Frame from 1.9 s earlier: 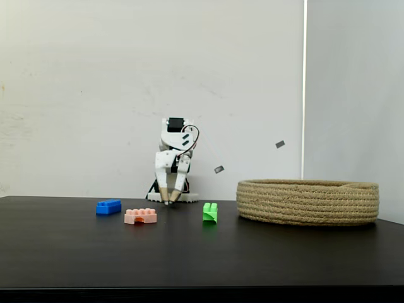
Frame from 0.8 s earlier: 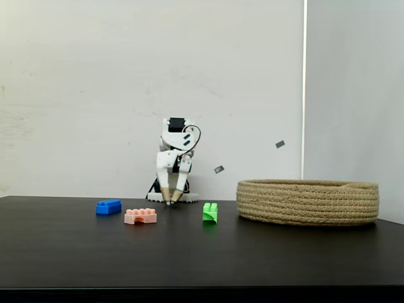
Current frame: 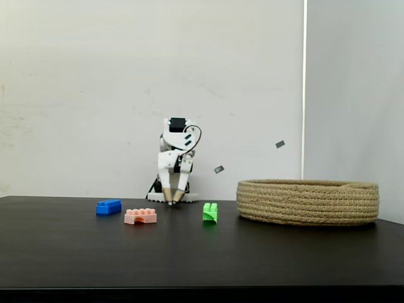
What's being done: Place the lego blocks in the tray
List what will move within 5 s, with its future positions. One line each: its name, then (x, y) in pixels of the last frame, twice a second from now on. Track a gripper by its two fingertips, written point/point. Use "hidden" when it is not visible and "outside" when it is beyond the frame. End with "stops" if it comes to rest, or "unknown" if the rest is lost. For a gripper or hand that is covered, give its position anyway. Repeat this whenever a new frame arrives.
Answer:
green lego block: (210, 213) (210, 213) (210, 213) (210, 213) (210, 213) (210, 213) (204, 205) (237, 136) (283, 160) hidden hidden
gripper: (172, 207)/(172, 207) (173, 188)/(178, 187) (174, 178)/(198, 172) (190, 195)/(220, 190) (198, 209)/(230, 206) (198, 229)/(226, 228) (198, 230)/(208, 229) (222, 132)/(232, 131) (278, 150)/(289, 147) (251, 153)/(291, 144) (142, 187)/(171, 173)

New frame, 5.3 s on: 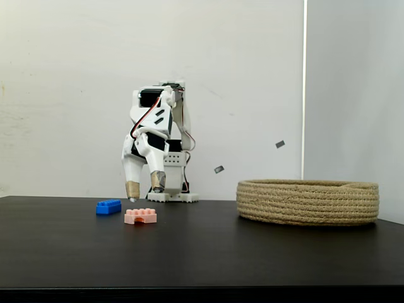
pink lego block: (140, 216) (140, 216) (140, 216) (139, 216) (164, 189) (233, 146) (275, 140) hidden hidden hidden hidden
gripper: (136, 209)/(159, 197) (142, 220)/(165, 211) (142, 232)/(163, 226) (140, 236)/(148, 233) (145, 219)/(153, 217) (233, 145)/(242, 142) (262, 146)/(296, 135) (182, 170)/(210, 167) (134, 161)/(158, 159) (104, 196)/(126, 196) (109, 211)/(131, 212)

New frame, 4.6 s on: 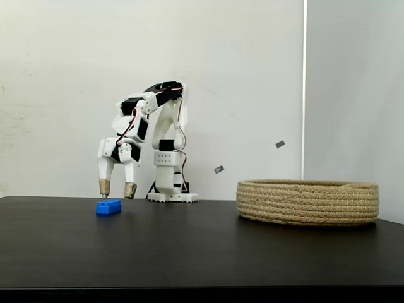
blue lego block: (109, 207) (109, 207) (105, 207) (115, 193) (177, 151) (239, 121) hidden hidden hidden hidden hidden
gripper: (104, 200)/(126, 201) (107, 211)/(130, 213) (99, 213)/(118, 215) (104, 214)/(114, 214) (168, 147)/(178, 145) (256, 129)/(266, 127) (276, 156)/(305, 148) (224, 143)/(241, 140) (167, 182)/(167, 182) (169, 206)/(169, 206) (171, 207)/(171, 207)

